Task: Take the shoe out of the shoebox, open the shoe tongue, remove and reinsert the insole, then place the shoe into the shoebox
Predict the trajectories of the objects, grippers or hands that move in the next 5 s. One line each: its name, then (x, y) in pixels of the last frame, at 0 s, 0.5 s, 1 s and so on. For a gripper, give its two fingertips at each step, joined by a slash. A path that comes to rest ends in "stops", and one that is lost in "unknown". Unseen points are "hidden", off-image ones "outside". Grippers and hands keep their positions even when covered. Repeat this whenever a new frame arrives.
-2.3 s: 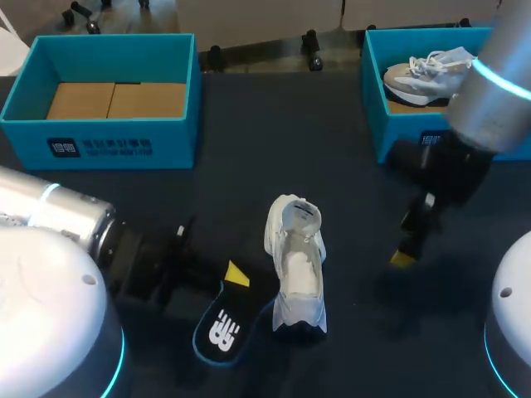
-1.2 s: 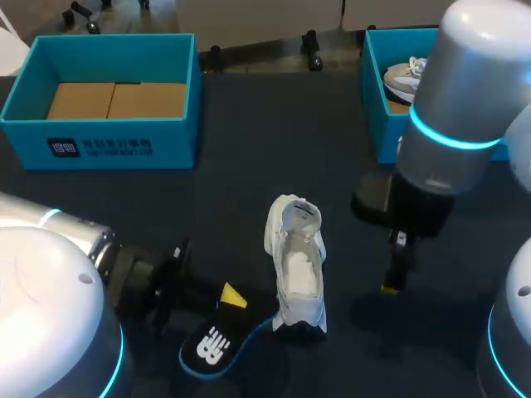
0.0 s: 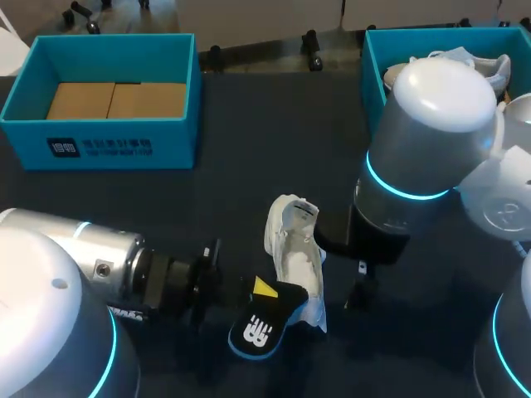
black insole with white logo: (268, 318) (270, 316) (277, 313) (287, 313) (295, 311) (299, 304) (301, 298) (302, 291) (303, 285) (303, 286) (303, 290)
robot's left gripper: (277, 297)/(276, 301) (278, 296)/(277, 299) (286, 294)/(285, 297) (294, 296)/(293, 299) (302, 293)/(301, 297) (304, 286)/(303, 289) (302, 282)/(302, 285) (301, 279)/(300, 282) (301, 273)/(301, 276) (304, 272)/(303, 278) (310, 268)/(308, 282)

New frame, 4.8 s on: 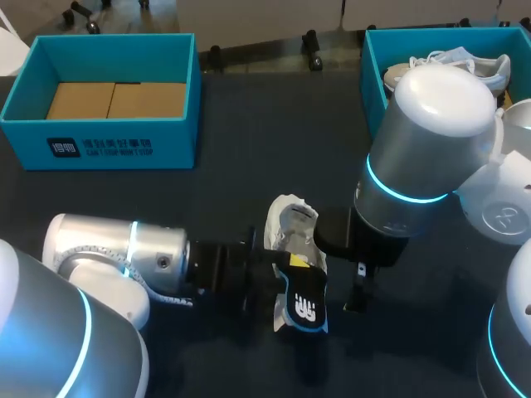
black insole with white logo: (303, 292) (303, 287) (301, 279) (299, 272) (299, 271) (300, 269) (299, 270) (298, 266) (298, 263) (299, 265) (298, 268)
robot's left gripper: (307, 268)/(305, 282) (316, 272)/(314, 286) (319, 277)/(318, 281) (309, 271)/(309, 274) (309, 269)/(309, 274) (313, 267)/(312, 279) (313, 275)/(313, 279) (309, 271)/(309, 274) (311, 265)/(309, 274) (311, 274)/(311, 279) (310, 278)/(309, 281)

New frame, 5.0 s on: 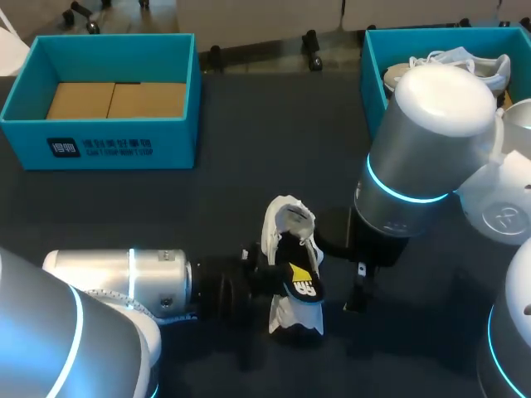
robot's left gripper: (310, 278)/(309, 281) (307, 269)/(307, 272) (309, 265)/(308, 278) (308, 275)/(307, 279) (304, 271)/(303, 273) (309, 265)/(307, 276) (307, 271)/(305, 280) (305, 271)/(304, 274) (311, 266)/(309, 275) (309, 275)/(307, 281) (307, 272)/(306, 275)

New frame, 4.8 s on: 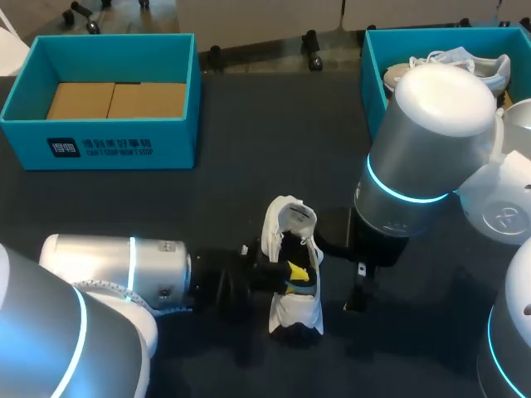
robot's left gripper: (306, 277)/(306, 280) (313, 270)/(313, 272) (306, 262)/(300, 282) (290, 260)/(282, 280) (285, 254)/(274, 273) (267, 253)/(252, 267) (248, 257)/(247, 257) (247, 255)/(246, 256) (257, 257)/(256, 257) (280, 262)/(280, 262) (282, 272)/(281, 272)
robot's right gripper: (351, 309)/(354, 265) (351, 309)/(354, 265) (351, 309)/(354, 265) (351, 309)/(354, 265) (351, 309)/(354, 265) (351, 309)/(354, 265) (373, 299)/(373, 256) (412, 296)/(412, 253) (436, 299)/(437, 257) (464, 291)/(463, 248) (467, 294)/(466, 251)

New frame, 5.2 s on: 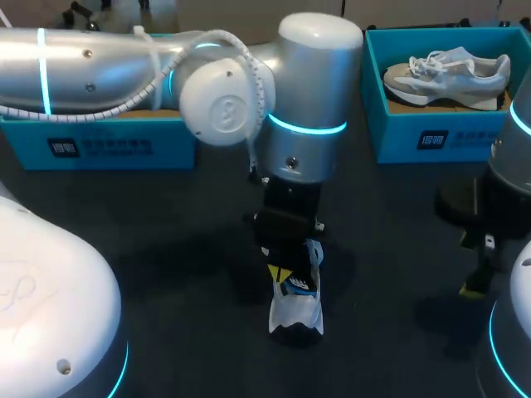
robot's left gripper: (279, 279)/(279, 279) (284, 286)/(283, 286) (288, 286)/(287, 286) (294, 278)/(293, 278) (294, 290)/(294, 289) (292, 294)/(292, 294) (293, 304)/(293, 304) (300, 302)/(299, 302) (298, 301)/(297, 300) (297, 306)/(296, 306) (301, 298)/(300, 298)

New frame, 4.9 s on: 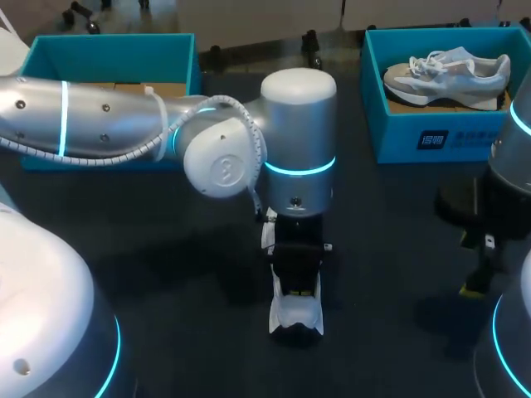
robot's left gripper: (301, 302)/(300, 302) (297, 293)/(296, 293) (297, 293)/(296, 293) (296, 294)/(295, 294) (303, 303)/(302, 303) (297, 286)/(297, 286) (307, 290)/(306, 290) (302, 299)/(301, 299) (300, 314)/(300, 313) (300, 301)/(299, 301) (300, 305)/(299, 305)

